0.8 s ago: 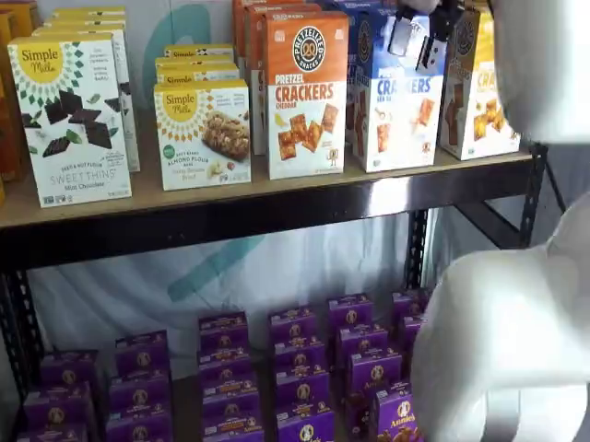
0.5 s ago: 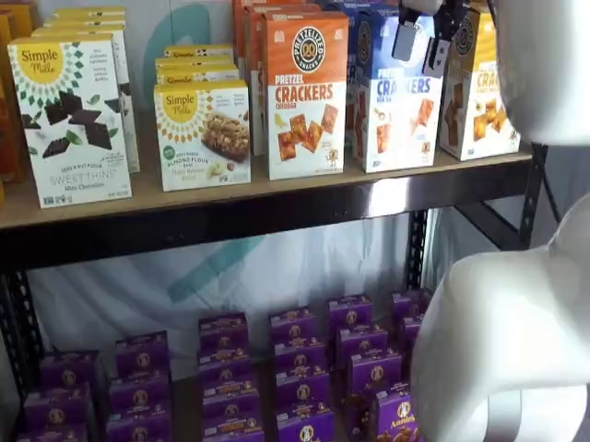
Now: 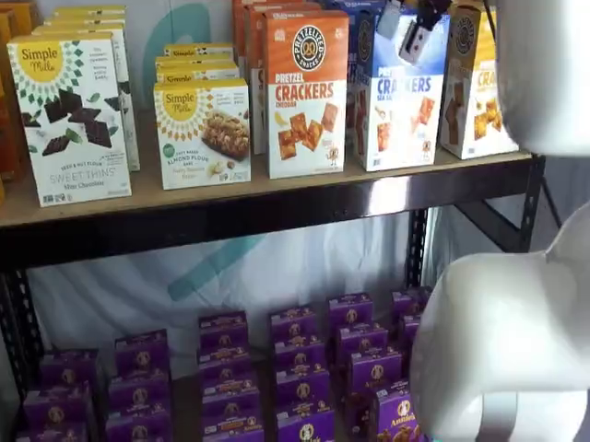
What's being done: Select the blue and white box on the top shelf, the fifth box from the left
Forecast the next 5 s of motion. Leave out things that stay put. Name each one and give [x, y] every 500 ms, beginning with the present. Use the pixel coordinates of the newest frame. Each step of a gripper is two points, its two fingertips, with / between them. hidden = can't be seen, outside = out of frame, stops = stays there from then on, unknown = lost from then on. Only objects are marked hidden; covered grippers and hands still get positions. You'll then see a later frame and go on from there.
blue and white pretzel crackers box: [398, 90] [398, 90] [398, 90] [398, 90] [398, 90] [399, 90] [399, 90] [400, 89] [403, 88] [416, 90] [435, 107]
robot gripper: [384, 35]/[408, 61] [388, 20]/[394, 37] [388, 8]/[395, 23] [390, 15]/[399, 29] [392, 26]/[403, 41] [393, 34]/[405, 48] [395, 40]/[406, 52] [396, 46]/[406, 56] [398, 45]/[408, 54] [410, 47]/[420, 56] [428, 61]/[439, 70]

